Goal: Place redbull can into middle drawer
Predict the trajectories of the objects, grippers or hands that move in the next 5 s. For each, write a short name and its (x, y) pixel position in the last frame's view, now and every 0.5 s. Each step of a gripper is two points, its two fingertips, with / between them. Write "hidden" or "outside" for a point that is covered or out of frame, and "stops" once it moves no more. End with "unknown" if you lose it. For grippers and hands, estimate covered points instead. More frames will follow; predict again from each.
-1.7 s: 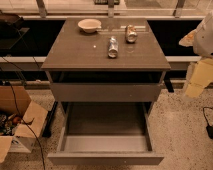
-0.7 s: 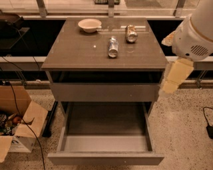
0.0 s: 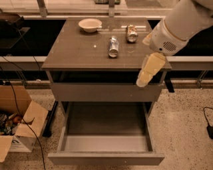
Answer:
blue and silver Red Bull can: (113, 47) (113, 47) (113, 47) (113, 47) (113, 47) (113, 47) (113, 47) (113, 47) (111, 46) (109, 46) (104, 45)
robot gripper with yellow fingers: (140, 86)/(139, 77) (137, 83)/(136, 74) (133, 80)/(133, 72) (125, 75)/(125, 68) (118, 71)/(118, 65) (112, 68)/(113, 62) (108, 66)/(109, 60) (105, 63)/(107, 57) (105, 59)/(107, 53) (105, 55)/(107, 49) (104, 52)/(106, 45)

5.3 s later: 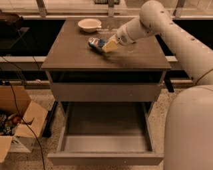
blue and silver Red Bull can: (99, 44) (96, 44) (98, 54) (101, 69) (104, 85) (109, 105) (113, 116) (112, 118) (107, 123) (104, 127) (104, 132)
robot gripper with yellow fingers: (103, 50)/(105, 42) (102, 51)/(104, 41) (104, 61)/(107, 50) (108, 77)/(112, 64) (112, 93)/(116, 78) (115, 112)/(120, 100) (118, 123)/(123, 112) (116, 124)/(121, 114) (111, 129)/(116, 119) (108, 133)/(112, 124) (107, 137)/(111, 129)

